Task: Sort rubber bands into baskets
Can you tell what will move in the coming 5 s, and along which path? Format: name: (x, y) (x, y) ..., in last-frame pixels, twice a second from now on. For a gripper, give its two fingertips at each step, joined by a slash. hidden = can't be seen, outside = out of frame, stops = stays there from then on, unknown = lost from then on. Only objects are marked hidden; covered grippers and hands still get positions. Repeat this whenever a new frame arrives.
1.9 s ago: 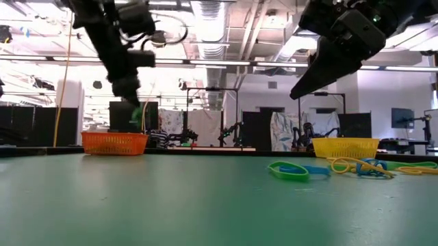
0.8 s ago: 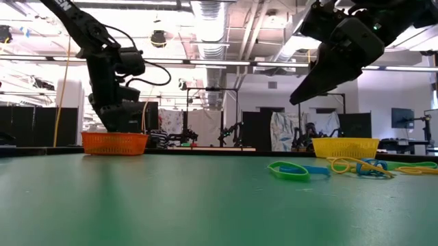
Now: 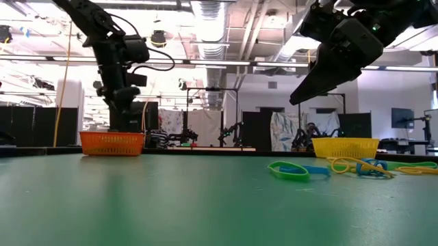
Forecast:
green rubber band: (288, 171) (288, 171) (288, 171) (288, 171) (277, 158) (274, 167) (278, 170) (281, 170) stops
robot's left gripper: (122, 121)/(127, 123) (166, 110)/(165, 106) (218, 113)/(211, 111) (266, 145)/(260, 143) (283, 166)/(280, 167) (280, 165)/(278, 166) (280, 144)/(279, 145) (272, 154)/(273, 159) (281, 146)/(284, 143) (283, 163)/(290, 162) (284, 168)/(289, 167)
robot's right gripper: (292, 99)/(290, 103) (292, 99)/(290, 103) (296, 102)/(294, 106) (301, 106)/(297, 109) (304, 110)/(301, 112) (304, 110)/(301, 112) (304, 110)/(301, 113) (303, 110)/(300, 112) stops

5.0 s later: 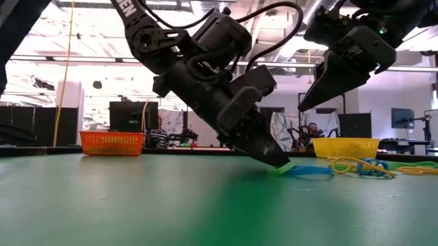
green rubber band: (281, 169) (274, 165) (262, 169) (263, 169) (263, 169) (262, 168) (239, 157) (198, 137) (163, 122) (135, 120) (120, 131)
robot's left gripper: (284, 168)/(289, 167) (284, 169)/(284, 169) (265, 129)/(265, 129) (252, 141)/(250, 141) (249, 166)/(251, 168) (256, 171)/(257, 173) (236, 163)/(236, 163) (204, 124)/(204, 124) (165, 118)/(165, 118) (137, 106)/(137, 106) (112, 129)/(112, 129)

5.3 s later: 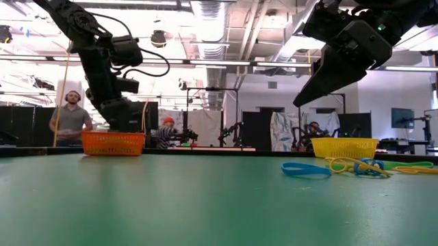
wide blue rubber band: (306, 169) (306, 169) (306, 169) (306, 169) (304, 169) (303, 166) (344, 139) (409, 100) hidden hidden hidden
robot's left gripper: (114, 129)/(115, 130) (124, 125)/(128, 128) (161, 113)/(164, 111) (195, 93)/(194, 88) (208, 121)/(206, 119) (213, 115)/(212, 112) (214, 110)/(211, 107) stops
robot's right gripper: (297, 102)/(294, 104) (297, 102)/(294, 105) (301, 109)/(296, 114) (300, 147)/(292, 147) (291, 172)/(286, 169) (281, 158)/(280, 158) (309, 137)/(309, 137) (384, 93)/(383, 93) outside outside outside

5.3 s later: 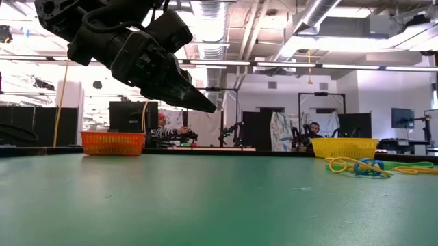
yellow rubber band: (356, 167) (356, 167) (356, 167) (356, 167) (343, 159) (303, 109) (316, 88) (324, 93) (328, 103) (332, 113) (339, 127)
curled blue rubber band: (369, 167) (369, 167) (369, 167) (369, 167) (360, 167) (308, 153) (267, 157) (261, 160) (262, 161) stops
robot's left gripper: (214, 109)/(211, 106) (221, 99)/(220, 95) (220, 100)/(220, 97) (215, 109)/(215, 107) (215, 109)/(215, 107) (215, 110)/(214, 108) (216, 129)/(215, 130) stops
robot's right gripper: outside (398, 48)/(393, 54) (357, 77)/(351, 86) (349, 153)/(344, 154) (329, 168)/(328, 167) (288, 93)/(288, 93) (302, 57)/(302, 57) (318, 77)/(318, 77) (327, 88)/(327, 87) (324, 98)/(324, 98) (334, 122)/(334, 122)

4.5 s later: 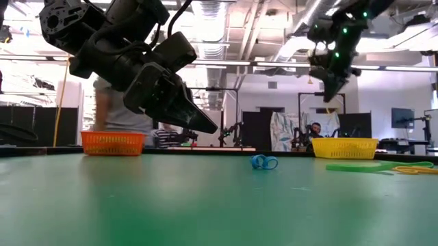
yellow rubber band: (332, 113) (339, 127) (342, 139) (343, 146) stops
curled blue rubber band: (264, 162) (264, 162) (264, 162) (264, 162) (264, 162) (264, 162) (264, 162) (264, 162) (264, 162) (311, 132) (359, 103)
robot's right gripper: (324, 98)/(324, 98) (334, 122)/(334, 122) (332, 126)/(336, 126) (329, 127)/(340, 127) (337, 132)/(347, 132) (332, 126)/(340, 125) (328, 115)/(332, 117) (318, 106)/(314, 114) (272, 148)/(270, 149) (264, 175)/(264, 173) (296, 134)/(295, 135)

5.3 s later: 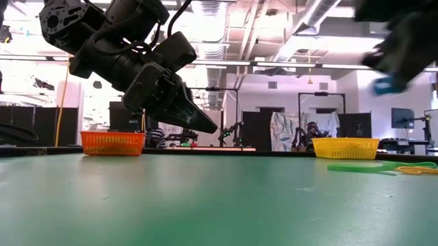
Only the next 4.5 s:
green rubber band: (363, 167) (363, 167) (363, 167) (363, 167) (363, 167) (363, 167) (363, 167) (363, 167) (361, 166) (324, 145)
robot's left gripper: (216, 129)/(215, 130) (216, 129)/(215, 130) (216, 129)/(215, 130) (216, 129)/(215, 129) (217, 128)/(216, 128) (217, 127)/(216, 128) (217, 127)/(216, 128) (216, 128)/(215, 129) (216, 128)/(216, 129) (231, 103)/(230, 99)
robot's right gripper: (374, 94)/(373, 94) outside outside outside outside (387, 92)/(378, 98) (366, 155)/(358, 150) (361, 175)/(355, 170) (355, 173)/(355, 173) (326, 155)/(326, 155)

